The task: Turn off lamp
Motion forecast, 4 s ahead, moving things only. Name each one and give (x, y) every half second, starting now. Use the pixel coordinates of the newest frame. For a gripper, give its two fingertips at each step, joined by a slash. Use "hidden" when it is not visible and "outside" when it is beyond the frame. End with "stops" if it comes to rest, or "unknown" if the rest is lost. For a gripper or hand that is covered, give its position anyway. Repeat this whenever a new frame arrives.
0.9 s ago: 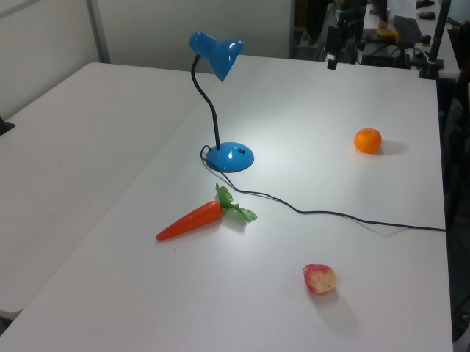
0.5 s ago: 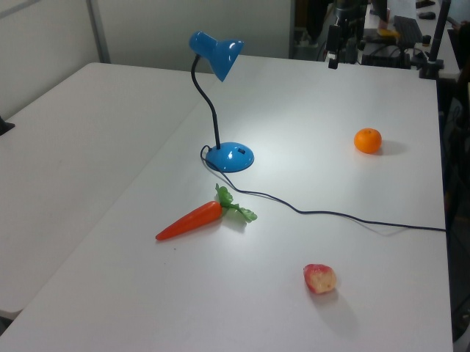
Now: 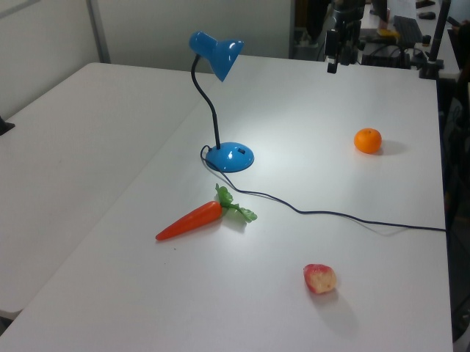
gripper: (345, 64)/(332, 72) (331, 83)/(331, 83) (292, 108)/(292, 108) (264, 130)/(264, 130) (249, 139)/(249, 139) (244, 149)/(244, 149) (242, 150)/(242, 150) (244, 153)/(244, 154) (248, 154)/(248, 154)

